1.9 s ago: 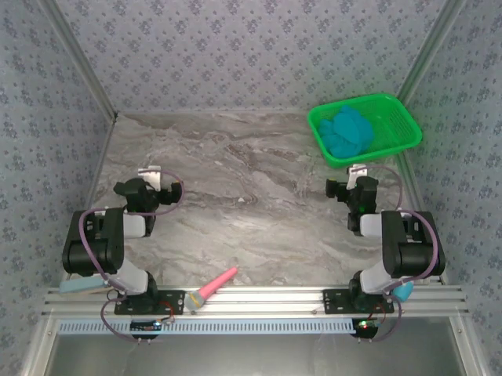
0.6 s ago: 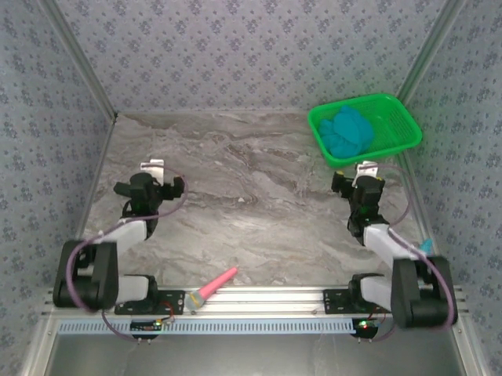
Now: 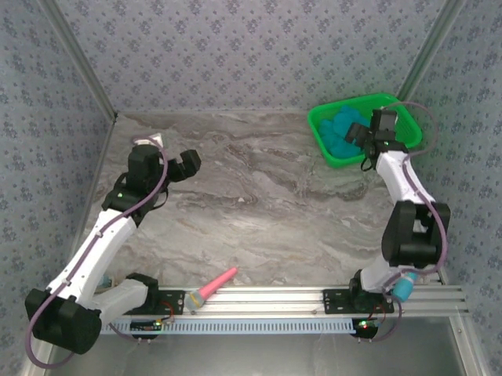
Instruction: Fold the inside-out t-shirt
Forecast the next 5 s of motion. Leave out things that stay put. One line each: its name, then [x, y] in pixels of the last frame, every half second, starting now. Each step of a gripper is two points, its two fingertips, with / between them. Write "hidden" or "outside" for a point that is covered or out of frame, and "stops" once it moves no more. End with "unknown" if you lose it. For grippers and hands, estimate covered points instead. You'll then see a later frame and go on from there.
teal t-shirt: [346, 132] [346, 132] [306, 152] [266, 172] [236, 186] stops
green plastic basket: [364, 129] [364, 129] [364, 129] [364, 129] [364, 129] [364, 130] [362, 136] [363, 144] [366, 152] [368, 160] [375, 156]
robot's left gripper: [168, 164]/[193, 155] [177, 199]/[203, 191] [187, 196]/[211, 189] [191, 186]/[214, 180] [200, 197]/[224, 192] [210, 195]/[236, 195] [210, 202]/[235, 202] [207, 203]/[233, 203] [208, 206]/[234, 206] stops
robot's right gripper: [355, 133]/[381, 145] [345, 138]/[353, 141] [350, 95]/[350, 95] [272, 90]/[274, 90] [293, 141]/[310, 140] [315, 152]/[327, 152] [323, 162]/[327, 162] [295, 136]/[306, 141] [318, 165]/[332, 157] [317, 162]/[322, 159] [329, 135]/[334, 134]

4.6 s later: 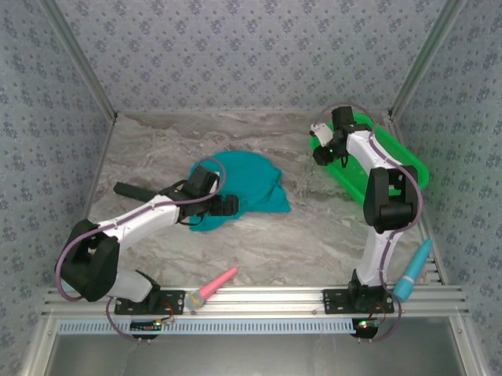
teal t-shirt: [236, 186] [236, 186] [236, 186] [236, 186] [236, 186] [236, 186] [236, 186] [235, 186] [231, 191] [228, 196] [226, 185]
green plastic basket: [369, 161] [377, 155] [385, 150] stops
robot's left gripper: [208, 206]/[234, 206] [207, 209]/[232, 207] [183, 213]/[208, 205] [191, 231]/[212, 224] [185, 229]/[204, 218] [187, 230]/[208, 216] [193, 223]/[211, 205] [211, 218]/[211, 217] [199, 186]/[199, 185] [198, 179]/[198, 178] [188, 180]/[189, 180]
robot's right gripper: [318, 159]/[322, 157] [334, 132]/[341, 131] [331, 134]/[345, 132] [253, 210]/[260, 196] [226, 226]/[227, 213] [224, 207]/[224, 206] [219, 206]/[219, 206] [236, 210]/[236, 210] [251, 200]/[257, 189] [259, 203]/[265, 192] [252, 195]/[253, 195]

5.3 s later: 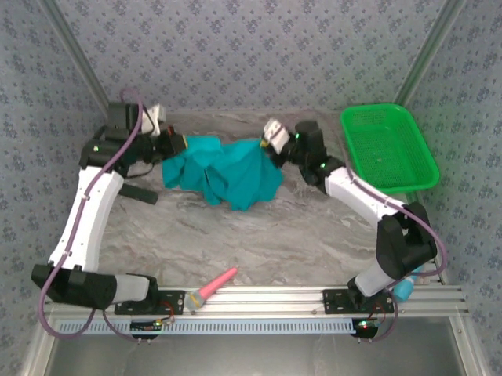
teal t-shirt: [224, 170] [227, 174] [229, 178] [231, 182] [231, 183] [230, 184] [230, 184] [230, 183] [231, 183] [229, 169] [246, 161]
robot's left gripper: [184, 145]/[185, 145] [179, 121]/[180, 121] [183, 219]/[196, 212] [188, 234]/[203, 226] [186, 235]/[188, 234] [176, 208]/[177, 208] [173, 229]/[185, 223] [177, 208]/[178, 208] [176, 193]/[176, 193] [165, 146]/[166, 146] [143, 99]/[144, 99]
robot's right gripper: [262, 142]/[263, 141] [287, 120]/[288, 120] [284, 213]/[290, 202] [288, 198]/[300, 197] [285, 202]/[297, 202] [288, 202]/[301, 202] [285, 200]/[298, 201] [295, 193]/[309, 196] [291, 189]/[295, 192] [299, 148]/[299, 148] [346, 109]/[346, 109]

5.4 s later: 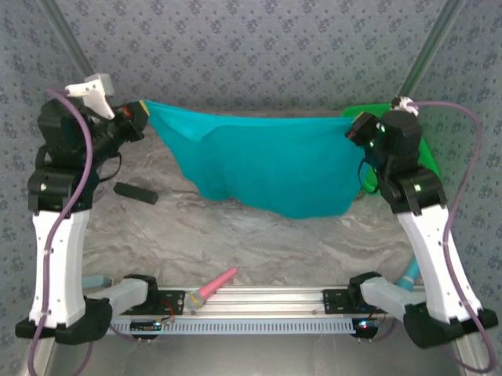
teal t-shirt: [263, 158] [268, 128] [259, 109] [259, 165] [258, 184] [253, 185] [248, 186] [248, 185] stops
pink toy microphone: [209, 290] [209, 290] [209, 290] [209, 290] [209, 290] [209, 290] [209, 290] [207, 289] [199, 285] stops
robot's left gripper: [144, 104]/[145, 104] [167, 62]/[168, 62] [163, 85]/[164, 85] [180, 233]/[193, 226] [193, 208]/[205, 202] [197, 187]/[201, 185] [188, 149]/[195, 146] [198, 168]/[206, 166] [206, 144]/[213, 143] [221, 150]/[231, 150] [248, 197]/[256, 204]
robot's right gripper: [362, 118]/[362, 118] [348, 70]/[348, 71] [340, 101]/[340, 101] [323, 213]/[332, 217] [320, 198]/[332, 203] [301, 210]/[305, 212] [249, 223]/[261, 222] [308, 190]/[318, 192] [299, 214]/[307, 216] [312, 219]/[324, 224] [312, 226]/[325, 234]

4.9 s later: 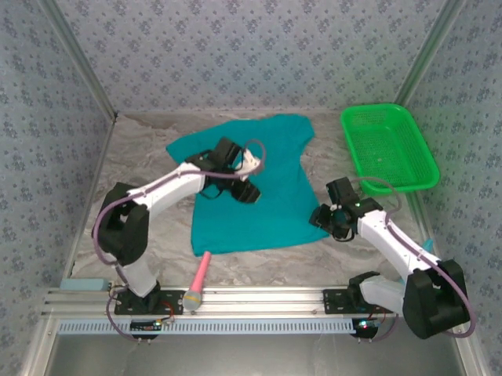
robot's left gripper: [249, 189]/[257, 196] [256, 227]/[260, 240] [268, 230]/[270, 246] [277, 234]/[277, 250] [289, 231]/[291, 248] [285, 234]/[285, 237] [280, 233]/[280, 233] [276, 219]/[276, 219] [269, 202]/[270, 203] [260, 209]/[265, 218] [258, 217]/[258, 217]
robot's right gripper: [314, 222]/[326, 229] [313, 230]/[321, 236] [316, 228]/[327, 237] [324, 230]/[324, 230] [325, 215]/[326, 216] [328, 214]/[328, 214] [331, 214]/[332, 215] [323, 211]/[331, 218] [279, 222]/[291, 222] [282, 209]/[294, 210] [287, 206]/[299, 208]

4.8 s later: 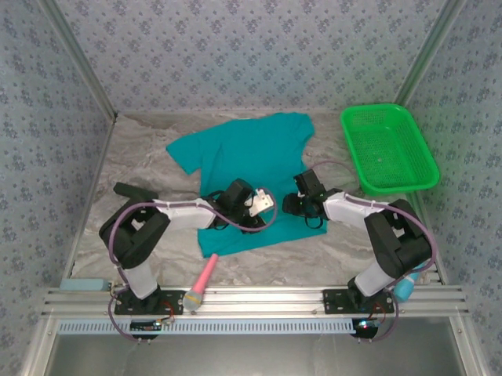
teal t-shirt: [250, 181] [253, 172] [256, 167] [257, 169] [262, 174] [265, 178] [265, 180] [264, 180] [261, 179] stops
robot's left gripper: [258, 213]/[263, 223] [258, 215]/[258, 216] [265, 185]/[265, 185] [256, 192]/[256, 193] [235, 191]/[235, 191] [246, 188]/[253, 192] [255, 197]/[262, 205] [261, 191]/[262, 191] [270, 176]/[271, 177] stops
robot's right gripper: [287, 206]/[298, 208] [287, 203]/[299, 205] [262, 218]/[275, 214] [279, 214]/[280, 214] [300, 225]/[300, 225] [305, 225]/[315, 224] [280, 213]/[293, 209] [297, 222]/[297, 222] [285, 205]/[292, 203] [282, 194]/[286, 194] [282, 190]/[289, 191]

